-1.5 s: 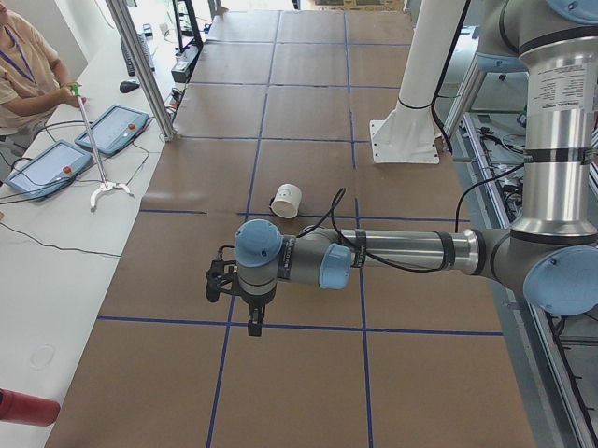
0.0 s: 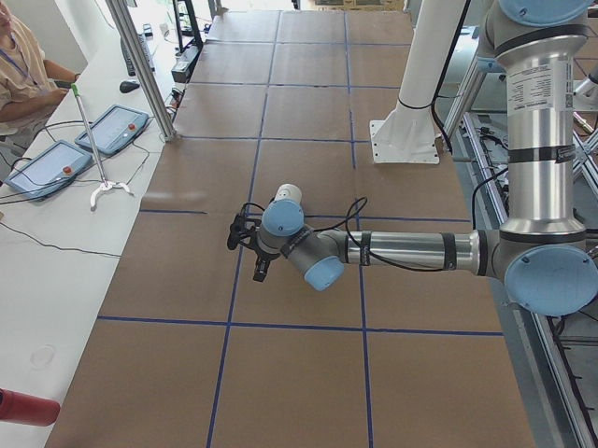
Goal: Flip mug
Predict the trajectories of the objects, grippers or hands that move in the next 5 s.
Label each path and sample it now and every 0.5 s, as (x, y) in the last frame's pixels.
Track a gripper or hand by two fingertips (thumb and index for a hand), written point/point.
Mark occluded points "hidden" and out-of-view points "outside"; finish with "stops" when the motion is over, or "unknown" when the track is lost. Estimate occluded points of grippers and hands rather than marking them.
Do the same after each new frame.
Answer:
white mug with black handle: (286, 201) (286, 201) (286, 201) (286, 201) (286, 201) (284, 188) (282, 168) hidden hidden hidden hidden
black robot gripper: (258, 281)/(261, 273) (269, 257)/(271, 249) (281, 233)/(282, 224) (286, 217)/(287, 210) (286, 208)/(286, 203) (285, 193)/(285, 188) (283, 174)/(283, 169) (280, 147)/(280, 143) (278, 123)/(278, 119) (284, 125)/(284, 121) (290, 127)/(290, 123)
human hand on the left: (65, 90)/(68, 92) (59, 101)/(62, 105) (52, 112)/(55, 117) (50, 117)/(52, 122) (50, 117)/(52, 122) (54, 107)/(57, 112) (60, 94)/(64, 97) (54, 105)/(55, 111) (45, 120)/(45, 129) stops

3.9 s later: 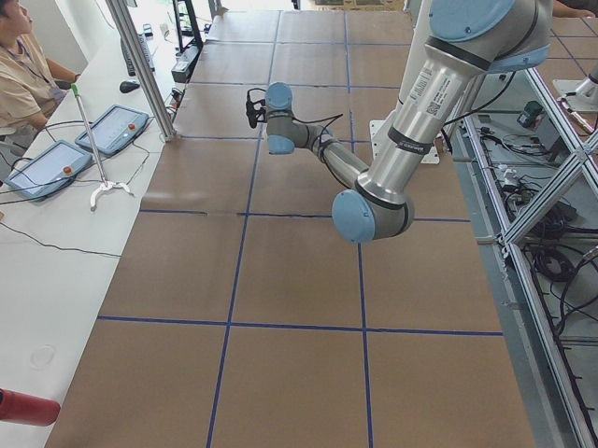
black robot gripper: (278, 122)/(278, 119) (283, 124)/(283, 121) (289, 126)/(289, 123) (293, 127)/(293, 123) (283, 133)/(284, 128) (247, 178)/(251, 171) (234, 282)/(241, 273) (235, 320)/(242, 311) (240, 337)/(247, 327) stops
human hand on the left: (45, 120)/(45, 129) (44, 120)/(45, 128) (44, 120)/(45, 128) (48, 112)/(50, 119) (58, 97)/(61, 100) (49, 115)/(51, 120) stops

